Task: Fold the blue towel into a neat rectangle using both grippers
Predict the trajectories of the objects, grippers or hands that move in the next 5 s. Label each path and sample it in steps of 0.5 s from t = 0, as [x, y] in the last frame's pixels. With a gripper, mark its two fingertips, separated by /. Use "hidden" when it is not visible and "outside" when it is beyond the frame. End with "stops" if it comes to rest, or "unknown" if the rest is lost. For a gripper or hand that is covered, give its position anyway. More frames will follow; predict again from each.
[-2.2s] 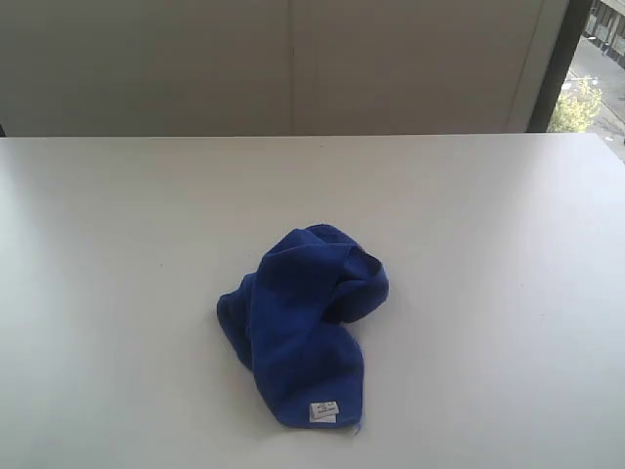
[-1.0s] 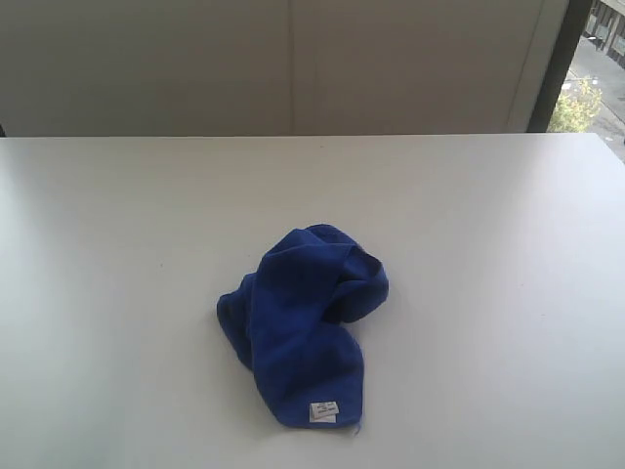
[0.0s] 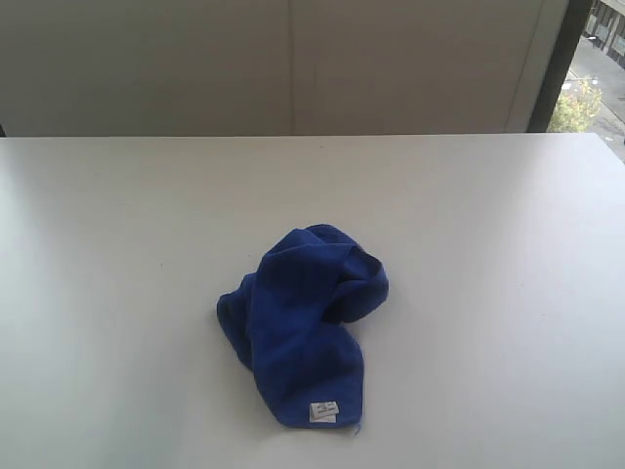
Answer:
blue towel: [303, 320] [303, 320] [303, 320] [303, 320] [303, 320] [302, 317] [290, 306] [263, 292] [198, 267] [160, 246] [153, 243]
robot's left gripper: outside outside [87, 320]/[89, 323] [282, 369]/[303, 385] [275, 388]/[314, 420] [274, 375]/[286, 389] [243, 303]/[245, 306] [170, 226]/[172, 231] [99, 124]/[102, 130] [41, 55]/[43, 61] [34, 50]/[37, 56]
robot's right gripper: outside outside outside outside outside outside outside outside outside [390, 215]/[414, 199] [230, 327]/[265, 287]

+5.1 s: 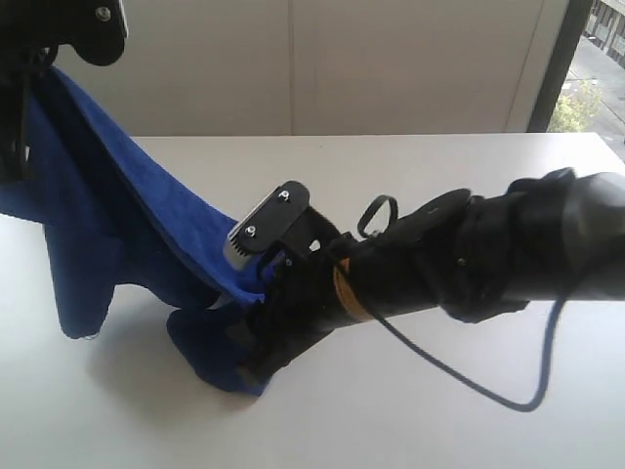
blue towel: [151, 242] [151, 244] [175, 233] [223, 222] [235, 236] [228, 279] [225, 334] [246, 330] [232, 333] stops
robot's left gripper: [34, 49]/[36, 55] [29, 51]/[31, 57] [1, 47]/[3, 53] outside outside outside outside [70, 191]/[71, 196] [94, 223]/[95, 230] [56, 150]/[80, 210] [42, 192]/[45, 195]
robot's right gripper: [226, 340]/[260, 298] [272, 290]/[275, 287] [356, 195]/[358, 192] [445, 150]/[446, 147] [489, 111]/[490, 107] [517, 172]/[519, 168] [482, 231]/[483, 228] [414, 216]/[415, 213] [393, 224]/[396, 214] [410, 181]/[440, 137] [434, 237]/[460, 211]

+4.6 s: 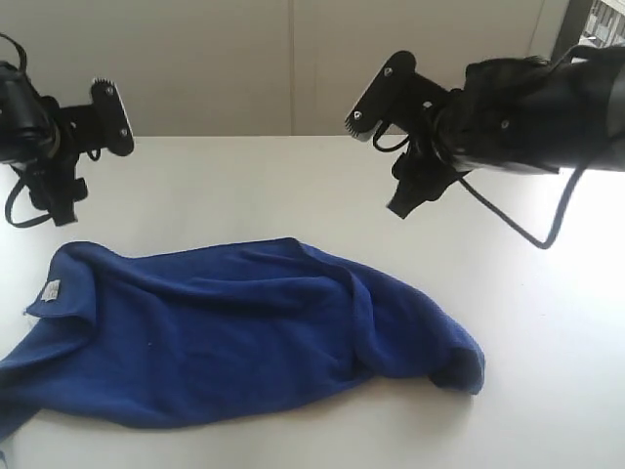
blue towel: [229, 333] [229, 333] [229, 333] [229, 333] [229, 333] [229, 333] [229, 333] [224, 326] [224, 326] [228, 319] [259, 286]
robot's left gripper: [53, 129]/[81, 187] [64, 228]/[67, 232] [12, 244]/[16, 248] outside/[28, 265] [20, 287]/[77, 274] [29, 298]/[85, 286] [43, 308]/[73, 302] [47, 277]/[58, 275] [47, 278]/[58, 276] [45, 276]/[55, 276] [7, 209]/[19, 210]
robot's right gripper: [410, 171]/[442, 128] [437, 254]/[458, 234] [464, 297]/[476, 283] [389, 305]/[416, 277] [367, 292]/[395, 268] [374, 321]/[404, 298] [369, 323]/[400, 301] [353, 367]/[378, 335] [365, 363]/[367, 360] [429, 290]/[430, 288] [505, 216]/[507, 214]

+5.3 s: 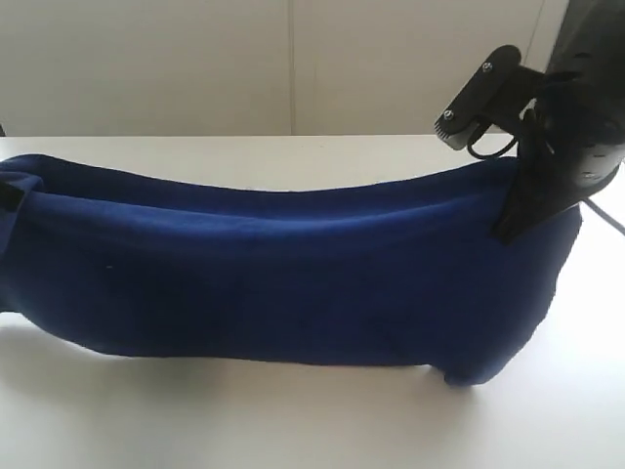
blue towel: [278, 266] [281, 254] [266, 291] [262, 287] [256, 277] [252, 280] [252, 280] [252, 280] [252, 280] [254, 281] [258, 283]
robot's left gripper: outside outside outside [8, 226]/[19, 229] [56, 215]/[65, 219] [33, 195]/[88, 220] [29, 183]/[52, 189] [56, 223]/[59, 223] [31, 225]/[48, 226] [23, 242]/[60, 243] [51, 241]/[87, 237]
robot's right gripper: [552, 183]/[554, 181] [565, 186]/[567, 185] [530, 191]/[531, 190] [485, 187]/[486, 186] [468, 194]/[470, 193] [446, 189]/[481, 162] [433, 184]/[437, 181] [270, 255]/[270, 255] [225, 291]/[226, 291] [247, 315]/[247, 315] [268, 312]/[268, 312]

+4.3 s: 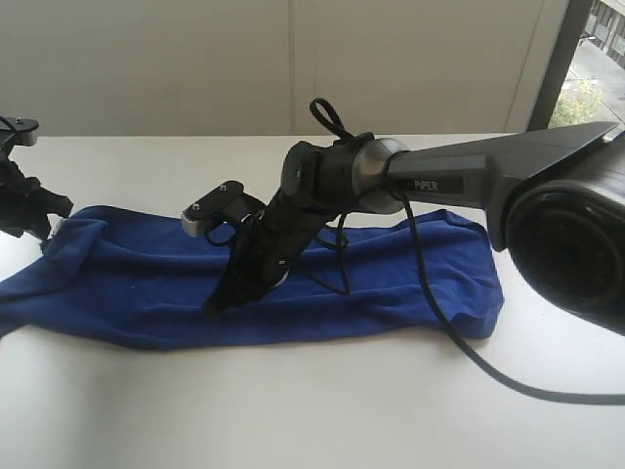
blue towel: [252, 280] [256, 282] [261, 284] [264, 285] [264, 285] [264, 285] [264, 285] [264, 285] [263, 285] [261, 284] [255, 277]
robot's left gripper: [24, 233]/[55, 234] [35, 245]/[74, 242] [54, 247]/[89, 244] [56, 256]/[86, 252] [37, 256]/[69, 250] [49, 260]/[79, 253] [46, 253]/[76, 248] [63, 248]/[92, 241] [75, 256]/[88, 253] [69, 232]/[79, 230] [36, 194]/[48, 194]
robot's right gripper: [227, 307]/[227, 307] [268, 313]/[268, 312] stops

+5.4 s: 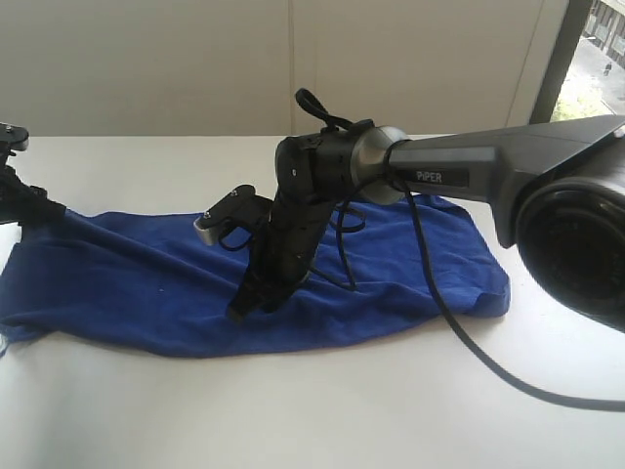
robot's left gripper: [19, 209]/[62, 213] [2, 144]/[56, 146] [100, 223]/[102, 223] [97, 275]/[100, 276] [93, 317]/[96, 317] [88, 324]/[91, 324] stops
robot's right gripper: [268, 313]/[268, 313] [263, 243]/[264, 242] [410, 163]/[411, 162] [432, 215]/[432, 215] [422, 201]/[422, 201] [432, 204]/[432, 204] [450, 190]/[450, 190] [414, 185]/[414, 185] [427, 205]/[428, 205] [439, 194]/[439, 194] [453, 186]/[453, 186]

